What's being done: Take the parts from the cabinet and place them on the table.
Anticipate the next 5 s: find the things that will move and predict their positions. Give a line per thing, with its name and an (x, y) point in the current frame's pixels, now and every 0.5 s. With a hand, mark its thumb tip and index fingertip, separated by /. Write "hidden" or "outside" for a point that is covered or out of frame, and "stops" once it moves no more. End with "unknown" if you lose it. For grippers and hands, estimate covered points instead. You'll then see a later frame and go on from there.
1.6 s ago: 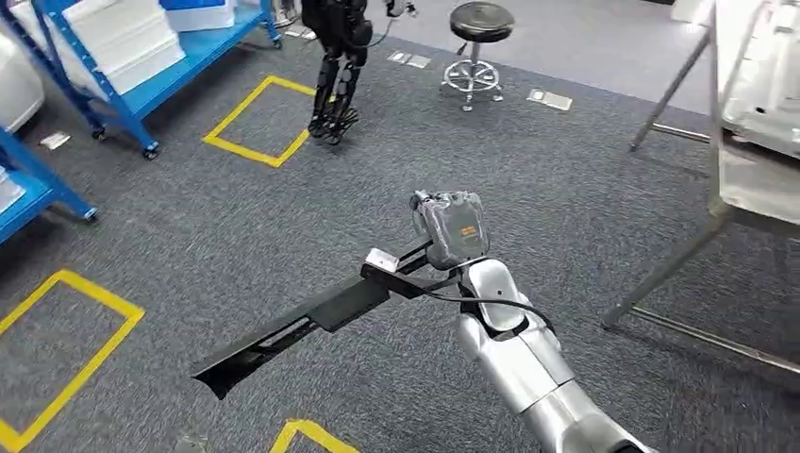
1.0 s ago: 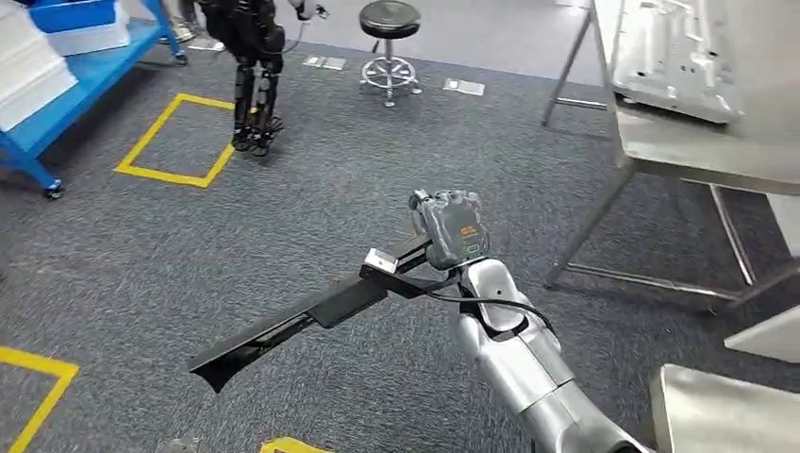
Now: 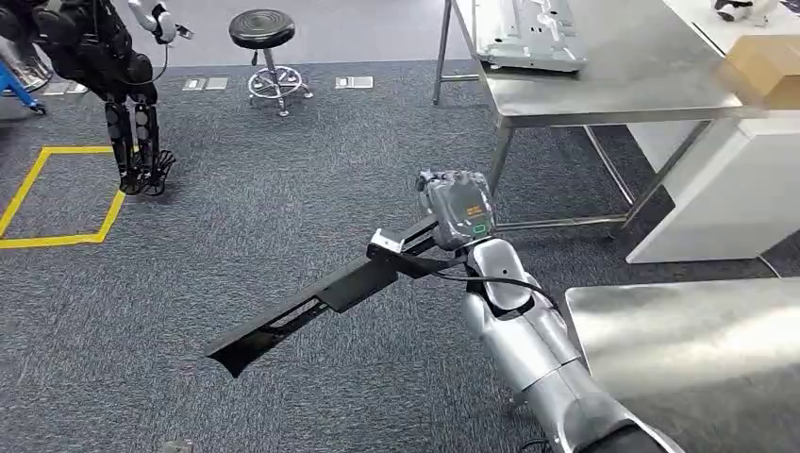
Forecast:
black plastic license plate holder: (346, 288) (369, 264) (392, 240) (413, 236) (426, 233) (430, 231) (433, 229) (433, 228) (430, 229) (428, 228) (434, 215)
right robot hand: (431, 214)/(422, 180) (461, 202)/(453, 168) (490, 190)/(484, 155) (513, 190)/(507, 154) (526, 192)/(520, 155) (534, 194)/(528, 156) (540, 196)/(536, 158) (541, 197)/(537, 160) (534, 199)/(529, 162) (529, 199)/(523, 162) (534, 181)/(527, 148)

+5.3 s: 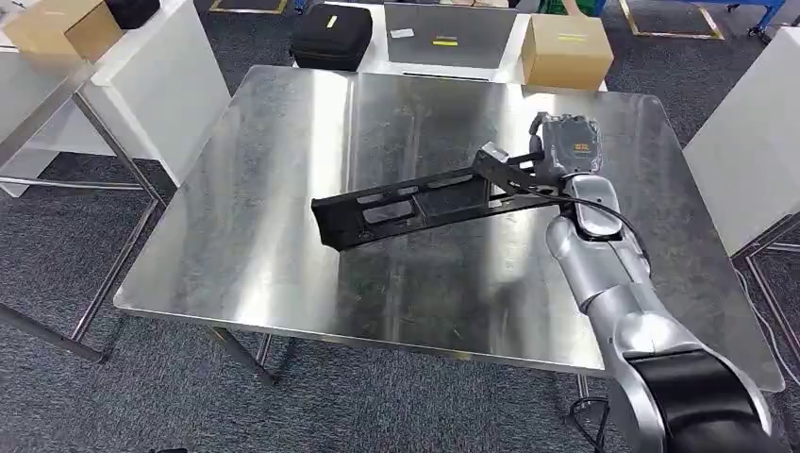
black plastic license plate holder: (442, 199) (445, 197) (447, 196) (450, 194) (448, 199) (440, 210) (431, 221) (425, 226) (420, 228) (414, 231) (406, 244)
right robot hand: (542, 158)/(534, 129) (544, 157)/(535, 130) (546, 156)/(537, 131) (548, 155)/(539, 131) (543, 165)/(534, 143) (534, 190)/(526, 166) (526, 206)/(516, 182) (519, 213)/(509, 190) (513, 213)/(503, 191) (505, 215)/(495, 195) (492, 230)/(482, 214)

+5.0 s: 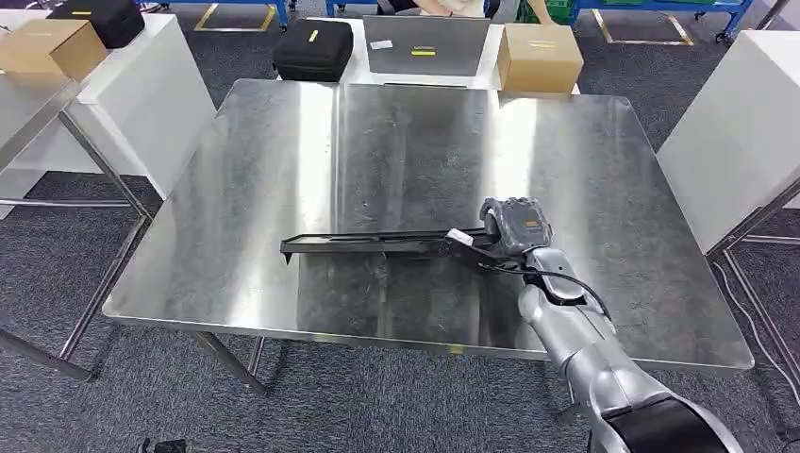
black plastic license plate holder: (406, 244) (405, 245) (405, 245) (405, 245) (405, 245) (405, 245) (406, 247) (407, 244) (405, 228) (407, 228) (421, 219)
right robot hand: (492, 230)/(482, 214) (491, 231)/(481, 216) (489, 224)/(481, 184) (490, 223)/(484, 179) (488, 225)/(481, 182) (486, 226)/(479, 185) (487, 227)/(477, 187) (484, 231)/(472, 196) (468, 245)/(454, 224) (466, 244)/(452, 224) (474, 230)/(462, 211)

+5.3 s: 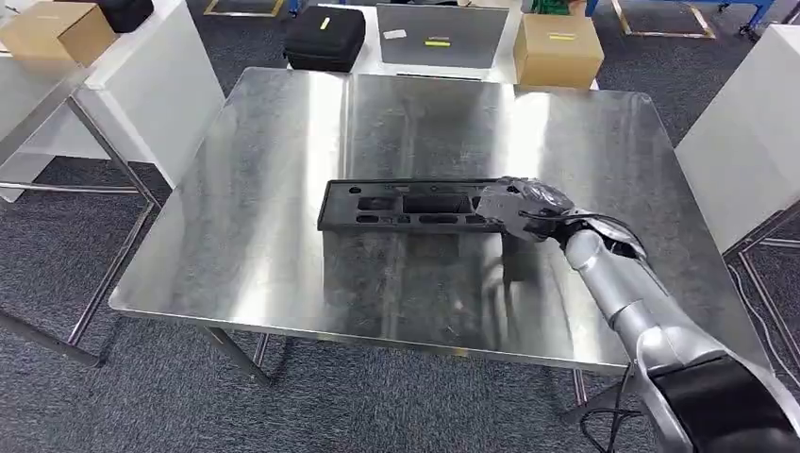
right robot hand: (488, 210)/(480, 191) (537, 179)/(532, 150) (586, 149)/(584, 109) (645, 139)/(646, 92) (720, 163)/(722, 113) (765, 176)/(768, 125) outside outside outside outside outside

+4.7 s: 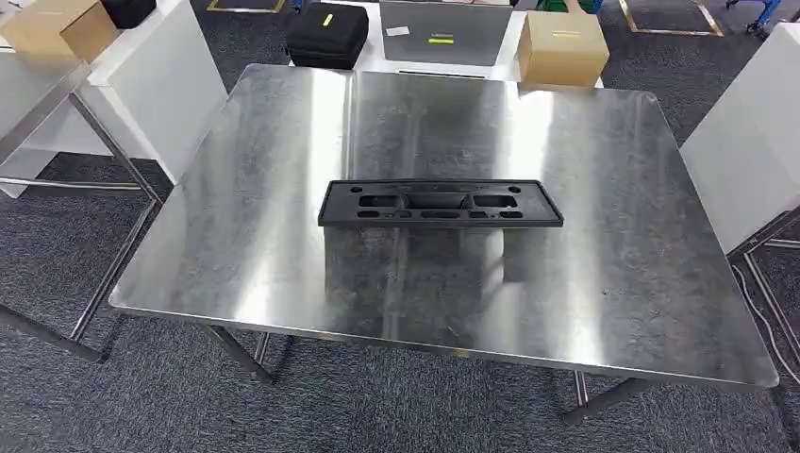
black plastic license plate holder: (441, 204) (441, 204) (441, 204) (441, 204) (441, 204) (441, 204) (433, 204) (383, 204) (346, 203) (330, 202) (322, 201)

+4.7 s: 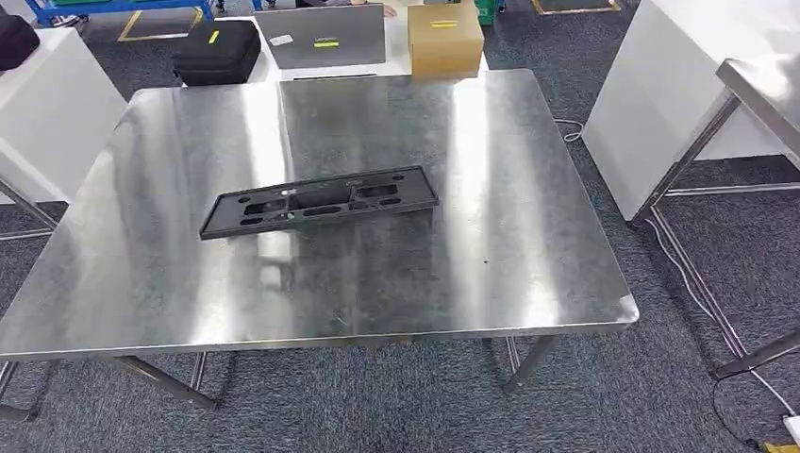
black plastic license plate holder: (320, 201) (323, 201) (326, 200) (346, 198) (350, 198) (350, 198) (350, 198) (350, 198) (350, 198) (356, 195) (347, 191)

